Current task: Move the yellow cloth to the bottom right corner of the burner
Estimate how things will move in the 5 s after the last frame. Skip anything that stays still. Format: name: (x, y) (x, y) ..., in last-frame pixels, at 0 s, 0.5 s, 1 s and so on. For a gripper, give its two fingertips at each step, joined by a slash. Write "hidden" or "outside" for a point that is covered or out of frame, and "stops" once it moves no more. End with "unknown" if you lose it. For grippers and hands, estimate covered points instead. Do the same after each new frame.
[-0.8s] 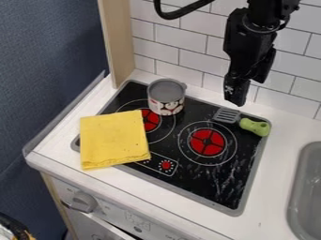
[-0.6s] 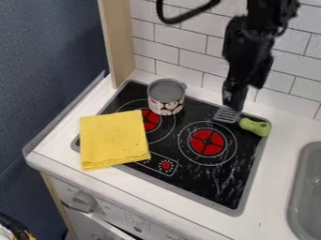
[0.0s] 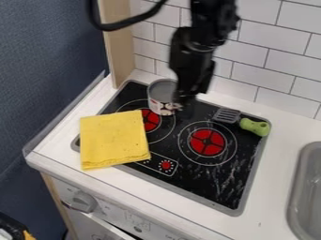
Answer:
yellow cloth: (113, 139) (114, 139) (117, 140) (121, 142) (124, 143) (173, 152) (207, 166) (214, 189) (214, 195) (231, 209) (241, 216)
black robot gripper: (181, 116)/(188, 118) (141, 122)/(148, 124) (135, 130)/(142, 132) (129, 137)/(137, 139) (123, 145)/(131, 147) (174, 156)/(182, 158) (210, 174)/(218, 177) (215, 202)/(225, 206) (218, 194)/(228, 198) (219, 172)/(230, 177) (220, 159)/(231, 164)

